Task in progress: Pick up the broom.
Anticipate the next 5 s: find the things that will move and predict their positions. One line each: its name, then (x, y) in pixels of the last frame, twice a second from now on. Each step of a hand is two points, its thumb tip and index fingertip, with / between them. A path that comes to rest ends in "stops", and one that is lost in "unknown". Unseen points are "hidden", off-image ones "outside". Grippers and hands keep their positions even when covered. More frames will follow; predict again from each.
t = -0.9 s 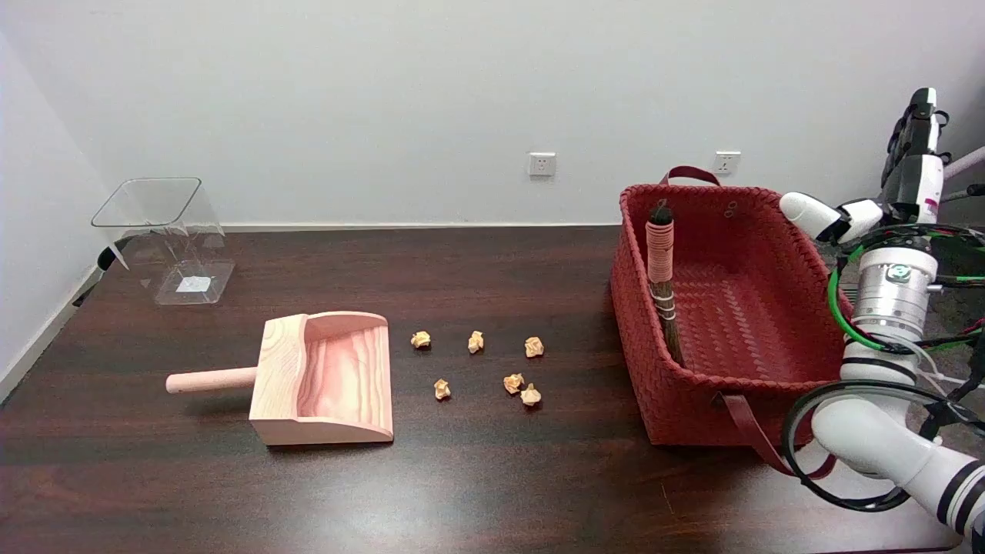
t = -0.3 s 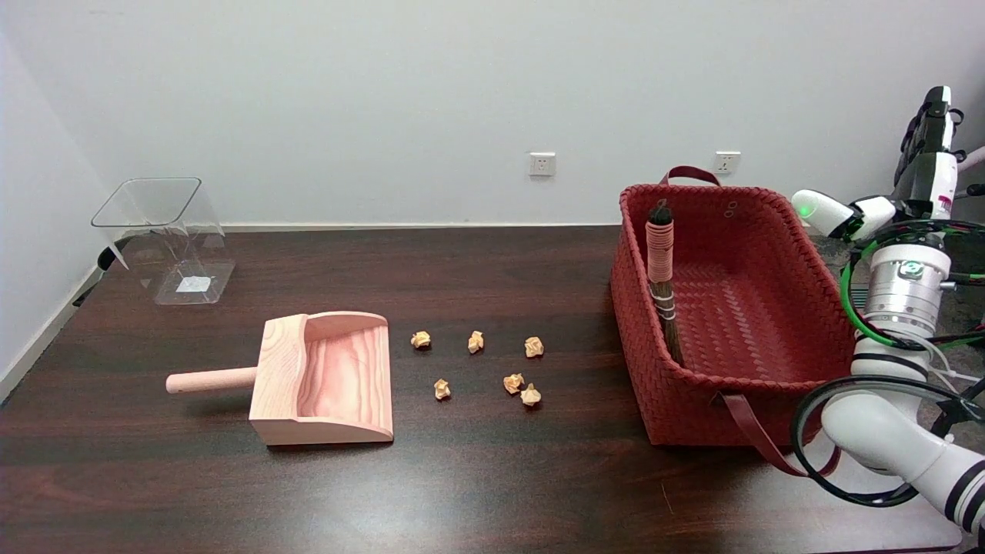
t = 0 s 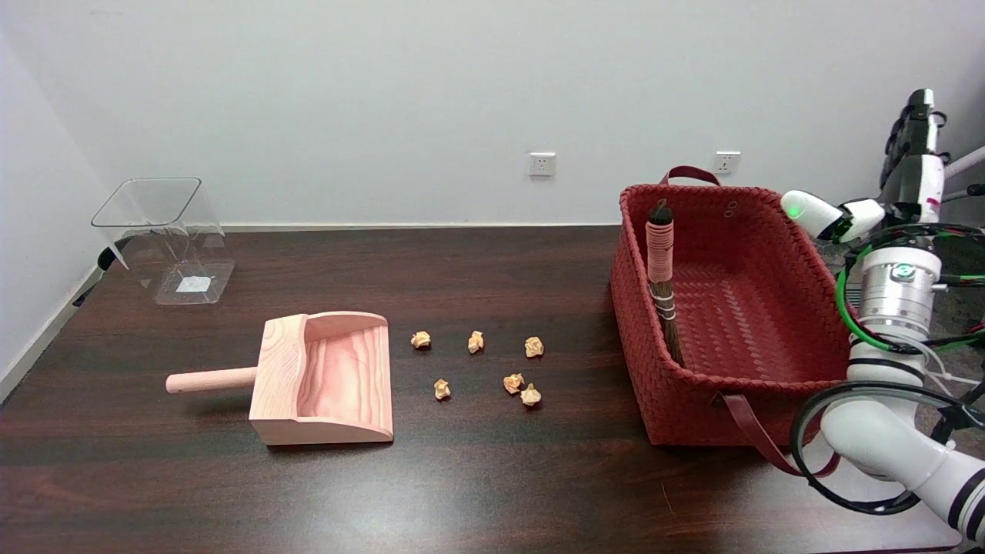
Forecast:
small straw broom with pink-wrapped handle: (666, 299) (666, 299) (666, 299) (666, 299) (666, 299) (666, 299) (667, 299) (669, 299) (671, 300) (686, 291) (702, 274)
white five-fingered robot hand: (786, 202)/(922, 94) (748, 243)/(850, 125) (731, 289)/(805, 146) (702, 296)/(764, 153) (673, 302)/(725, 159) (640, 303)/(681, 164) (607, 297)/(647, 176) (605, 295)/(641, 224) (602, 294)/(636, 272) (615, 249)/(646, 243) (628, 203)/(658, 212)

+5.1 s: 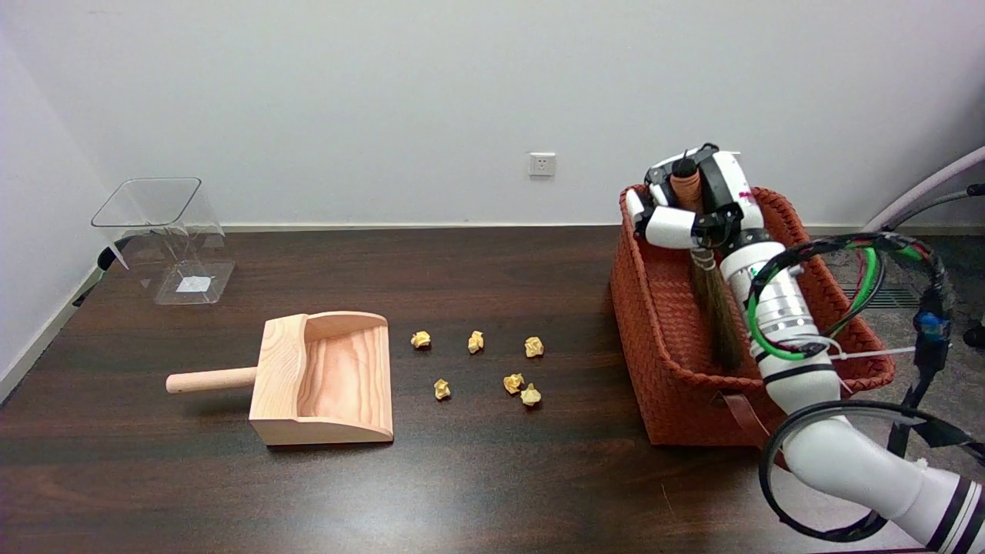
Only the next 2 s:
small straw broom with pink-wrapped handle: (705, 265) (701, 216) (675, 159) (622, 137) (564, 150)
white five-fingered robot hand: (631, 194)/(662, 203) (623, 144)/(655, 155) (593, 86)/(626, 95) (536, 62)/(572, 71) (473, 79)/(511, 87)

